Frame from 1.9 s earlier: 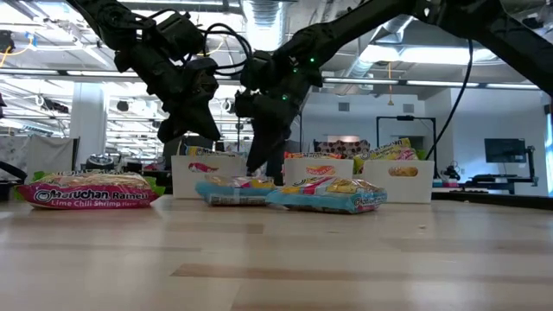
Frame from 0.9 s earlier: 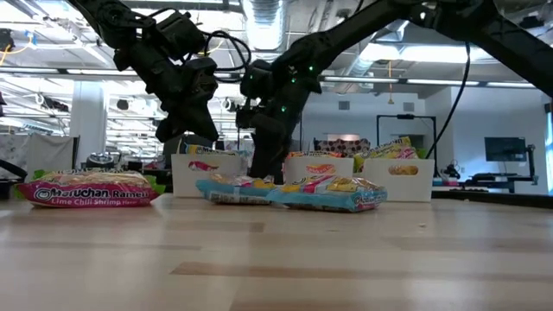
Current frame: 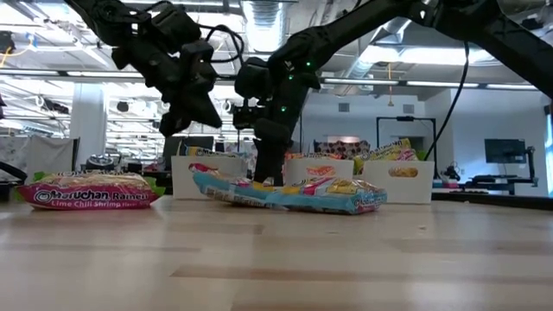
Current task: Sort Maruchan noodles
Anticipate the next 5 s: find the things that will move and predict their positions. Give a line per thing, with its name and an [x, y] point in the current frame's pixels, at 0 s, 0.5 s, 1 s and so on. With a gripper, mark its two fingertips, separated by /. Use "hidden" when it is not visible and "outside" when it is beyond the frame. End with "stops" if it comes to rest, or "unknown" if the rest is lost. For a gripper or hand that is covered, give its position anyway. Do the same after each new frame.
blue ramen packet: [239, 189] [243, 190] [243, 191] [243, 191] [243, 191] [243, 191] [251, 191] [259, 182] [260, 159] [261, 135] [259, 110]
robot's left gripper: [221, 123]/[221, 123] [219, 116]/[219, 116] [217, 117]/[217, 117] [213, 122]/[218, 112] [212, 130]/[222, 118] [211, 150]/[224, 138] [219, 189]/[234, 178] [224, 212]/[234, 206] [232, 195]/[232, 195] [244, 136]/[244, 136] [242, 95]/[242, 95]
robot's right gripper: [260, 185]/[261, 185] [267, 187]/[267, 187] [263, 135]/[263, 136] [274, 89]/[273, 90] [298, 40]/[298, 41] [312, 20]/[312, 22] [313, 24]/[313, 25] [314, 24]/[314, 26] [315, 26]/[315, 27] [321, 27]/[321, 29] [301, 8]/[304, 19]

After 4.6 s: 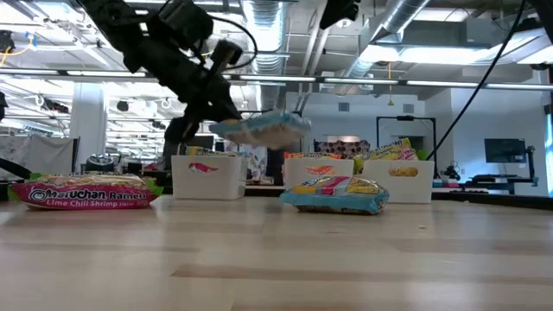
blue ramen packet: [261, 130] [259, 105] [256, 79] [256, 73] [257, 70] [256, 68] [256, 71] [273, 66] [289, 61] [293, 46] [297, 30]
robot's left gripper: [244, 127]/[244, 127] [240, 91]/[240, 91] [241, 76]/[241, 76] [241, 74]/[241, 74] [243, 68]/[243, 68] [243, 67]/[243, 67] [243, 69]/[244, 63] [241, 66]/[243, 53] [243, 56]/[245, 40] [246, 41]/[246, 22] [243, 27]/[242, 5]
robot's right gripper: [320, 26]/[321, 29] [297, 0]/[300, 14] [282, 25]/[290, 43] [282, 55]/[291, 70] [275, 48]/[283, 65] [275, 56]/[277, 59] [278, 62]/[278, 63] [301, 69]/[300, 69] [296, 50]/[296, 50] [304, 43]/[304, 44] [307, 24]/[306, 25]

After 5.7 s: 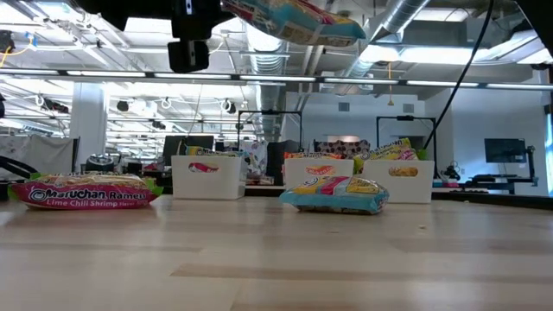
blue ramen packet: [294, 18] [289, 19] [285, 25] [280, 30] [273, 41] [256, 75] [245, 93] [237, 102] [231, 106] [232, 109] [232, 122]
robot's left gripper: [239, 11]/outside [249, 4]/outside [255, 27]/outside [255, 20]/[255, 20] outside [249, 32]/[249, 32] [243, 60]/[243, 60] [232, 70]/[232, 70] [227, 80]/[227, 80] [237, 82]/[237, 82] [235, 97]/[235, 97]
robot's right gripper: [295, 6]/[294, 7] [284, 10]/[282, 11] [296, 38]/[295, 39] [294, 38]/[291, 44] [310, 5]/[304, 17] outside/[316, 1] [325, 8]/[324, 16] [327, 15]/[326, 22] stops

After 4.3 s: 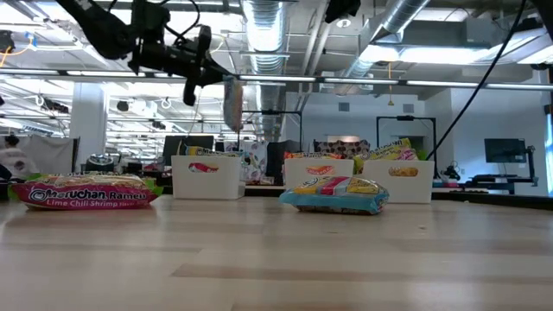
blue ramen packet: [232, 104] [232, 117] [232, 130] [232, 140] [230, 143] [224, 145] [218, 148] [213, 150] [212, 153] stops
robot's left gripper: [232, 76]/[232, 76] [236, 90]/[236, 90] [230, 110]/[230, 110] [226, 117]/[226, 117] [219, 124]/[220, 121] [199, 141]/[205, 133] [190, 145]/[196, 137] [194, 143]/[199, 136] [175, 151]/[181, 144] [181, 152]/[187, 146] [193, 159]/[198, 155]

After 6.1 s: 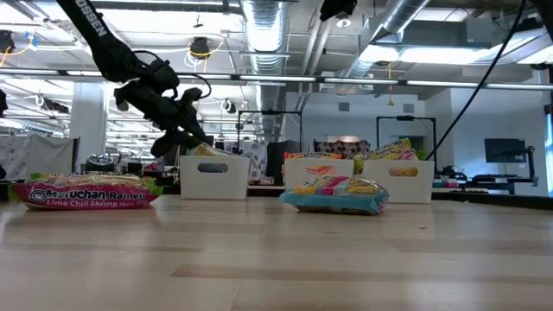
orange ramen packet: [98, 184] [98, 184] [98, 184] [98, 184] [98, 184] [98, 184] [98, 184] [98, 184] [104, 180] [111, 174] [128, 165]
robot's left gripper: [205, 145]/[208, 140] [200, 140]/[203, 135] [217, 81]/[218, 75] [210, 44]/[210, 36] [216, 56]/[218, 41] [148, 123]/[154, 112] [126, 162]/[133, 155] [119, 184]/[128, 178] [111, 197]/[117, 193] [127, 170]/[127, 170] [136, 138]/[136, 138]
robot's right gripper: [321, 13]/[320, 20] [322, 14]/[321, 21] [323, 17]/[322, 23] [317, 6]/[317, 14] outside outside outside outside/[293, 9] outside/[293, 9] outside/[291, 10] outside/[272, 13]

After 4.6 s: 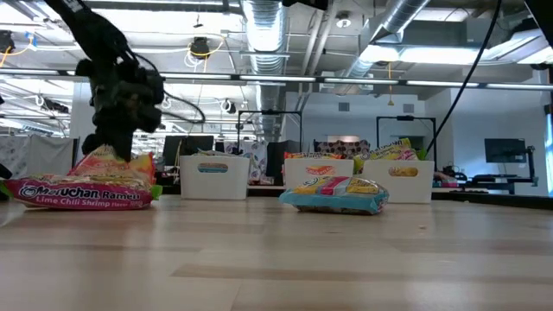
orange ramen packet: [112, 173] [132, 163] [152, 153] [162, 148] [168, 143] [178, 137] [191, 131] [201, 129] [246, 134] [268, 137] [289, 140]
robot's left gripper: [128, 161]/[128, 161] [138, 138]/[138, 138] [162, 131]/[162, 131] [170, 125]/[170, 125] [175, 122]/[175, 122] [184, 112]/[184, 112] [204, 96]/[204, 96] [206, 101]/[206, 97] [222, 82]/[223, 69] [228, 72]/[229, 59] [229, 79]/[231, 68]
robot's right gripper: outside/[287, 8] [265, 7]/[265, 19] [230, 45]/[231, 52] [217, 74]/[222, 82] [206, 97]/[211, 106] [203, 106]/[208, 116] [203, 106]/[209, 117] [207, 111]/[207, 112] [244, 119]/[244, 119] [300, 97]/[300, 98] [317, 116]/[317, 116]

